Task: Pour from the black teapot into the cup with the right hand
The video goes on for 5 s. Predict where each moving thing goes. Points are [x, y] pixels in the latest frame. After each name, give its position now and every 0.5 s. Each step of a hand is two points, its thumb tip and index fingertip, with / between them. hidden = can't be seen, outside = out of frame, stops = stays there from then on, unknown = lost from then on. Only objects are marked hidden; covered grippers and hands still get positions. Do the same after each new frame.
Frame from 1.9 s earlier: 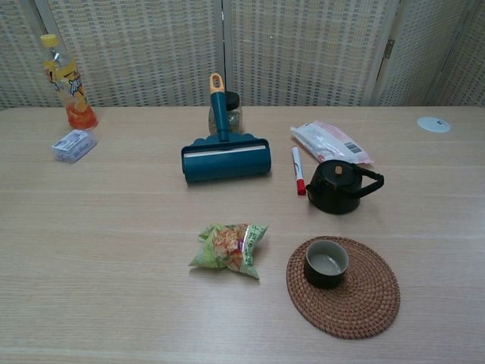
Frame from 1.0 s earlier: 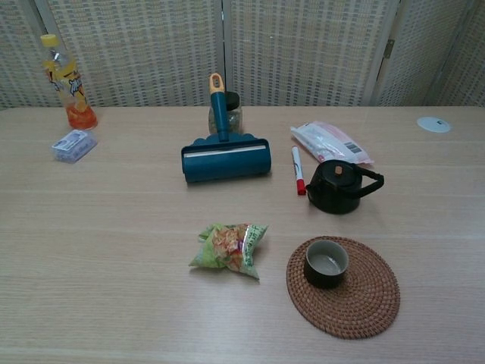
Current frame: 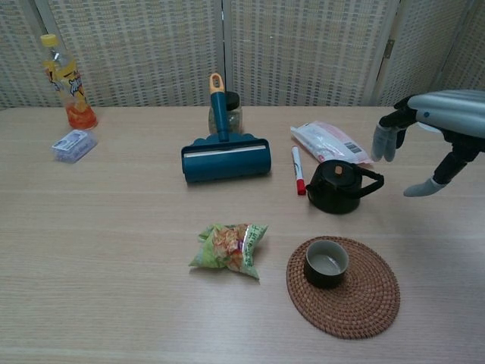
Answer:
black teapot: [339, 187] [339, 187] [339, 187] [339, 187] [339, 187] [339, 187] [340, 188] [343, 192] [346, 194] stops
right robot hand: [405, 194]/[390, 160] [389, 202]/[372, 173] [383, 210]/[360, 185] [377, 211]/[357, 186] [361, 211]/[355, 186] [353, 213]/[357, 189] [351, 218]/[360, 191] [356, 222]/[364, 195] [365, 229]/[366, 199] [371, 235]/[372, 207] [374, 243]/[378, 217]

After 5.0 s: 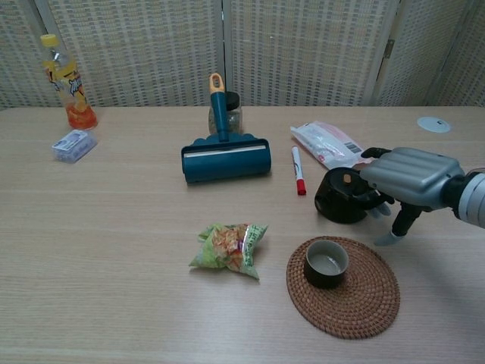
black teapot: [346, 195] [349, 197] [348, 197] [364, 202] [365, 188] [368, 185] [368, 180] [372, 185] [377, 180] [373, 181] [371, 187]
right robot hand: [374, 243]/[378, 217] [383, 237]/[393, 218] [368, 231]/[386, 203] [349, 209]/[385, 178] [337, 190]/[383, 157] [336, 162]/[383, 146] [339, 144]/[383, 142] [343, 149]/[383, 146] [344, 152]/[384, 148] [340, 154]/[382, 150] [338, 164]/[382, 157]

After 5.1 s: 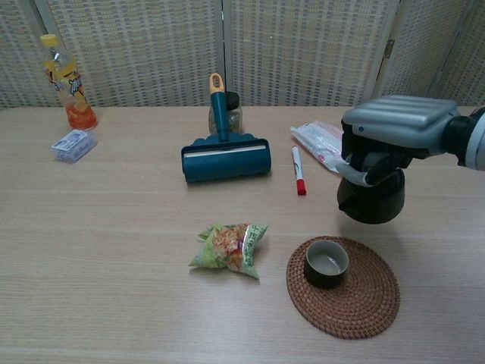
black teapot: [371, 189] [369, 207] [358, 208] [349, 206] [346, 204] [344, 202] [342, 202] [349, 204] [362, 204] [395, 186] [402, 190]
right robot hand: [337, 166]/[382, 159] [334, 192]/[379, 181] [322, 202]/[366, 190] [312, 206]/[355, 195] [311, 210]/[351, 198] [313, 213]/[351, 201] [312, 215]/[349, 203] [314, 212]/[355, 200] [324, 191]/[371, 180] [361, 160]/[407, 152] [370, 162]/[414, 155]

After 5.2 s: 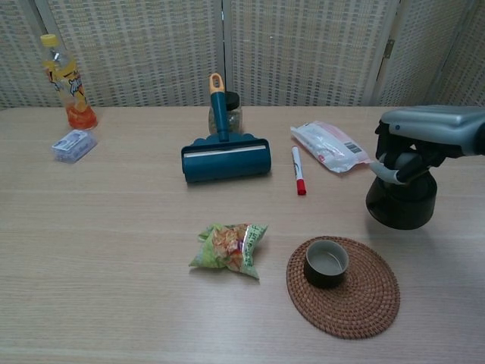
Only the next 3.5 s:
black teapot: [402, 193] [391, 199] [378, 199] [376, 200] [379, 202] stops
right robot hand: [370, 165]/[413, 159] [365, 168]/[405, 162] [358, 185]/[402, 162] [358, 190]/[403, 162] [360, 197]/[403, 169] [363, 206]/[403, 177] [367, 207]/[388, 184] [370, 196]/[365, 148]

